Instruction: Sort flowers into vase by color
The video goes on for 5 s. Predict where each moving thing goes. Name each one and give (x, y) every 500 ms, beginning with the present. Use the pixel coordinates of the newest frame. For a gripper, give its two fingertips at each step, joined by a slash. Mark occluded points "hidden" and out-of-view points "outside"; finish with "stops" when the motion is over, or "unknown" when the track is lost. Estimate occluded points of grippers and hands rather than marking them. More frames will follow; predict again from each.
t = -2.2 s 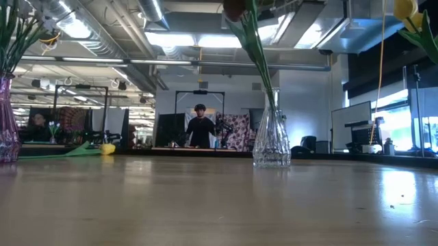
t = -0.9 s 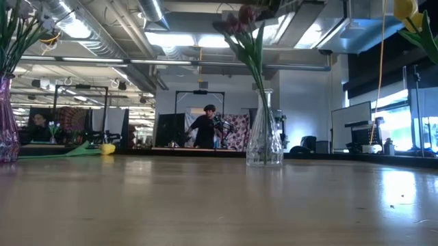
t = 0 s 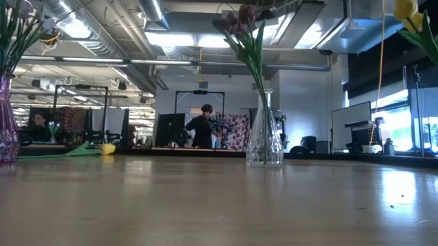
white flower bunch: hidden hidden hidden (38, 141) hidden hidden (64, 17) (58, 21) (29, 24) (21, 29) (22, 28)

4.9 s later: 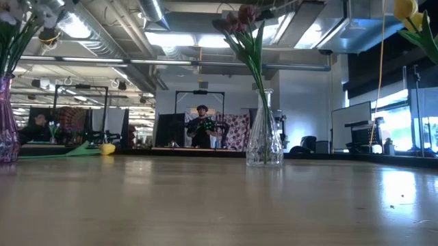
pink glass vase: (6, 126) (6, 126) (5, 127) (1, 139) hidden hidden hidden hidden hidden hidden hidden
white flower bunch: (21, 29) (29, 28) (34, 28) (24, 26) hidden hidden hidden hidden hidden hidden hidden
robot's left gripper: outside (75, 7)/(75, 6) (73, 20)/(72, 19) (64, 16)/(63, 15) outside outside outside outside outside outside outside

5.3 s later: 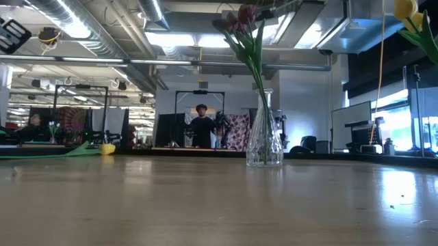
white flower bunch: hidden hidden hidden hidden hidden hidden hidden hidden hidden (387, 87) (243, 44)
robot's right gripper: outside outside outside outside outside outside outside outside outside (356, 77)/(358, 78) (237, 38)/(237, 38)

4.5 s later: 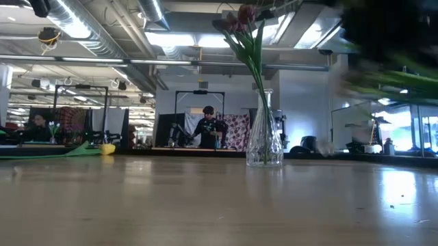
white flower bunch: (387, 87) (243, 44) (221, 39) (199, 33) (181, 29) (178, 28) (177, 27) (175, 26) (174, 26) (175, 25) (178, 25)
robot's right gripper: (356, 77)/(358, 78) (237, 38)/(237, 38) (210, 27)/(210, 27) (198, 12)/(198, 13) outside outside outside outside outside outside outside

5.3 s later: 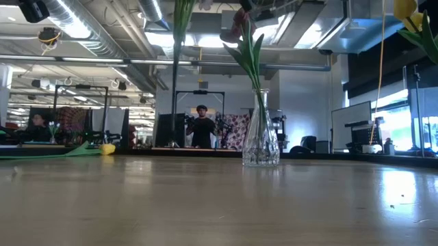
white flower bunch: (181, 26) (190, 31) (140, 27) (75, 12) (97, 17) (124, 23) (138, 27) (125, 27) (107, 24) hidden hidden

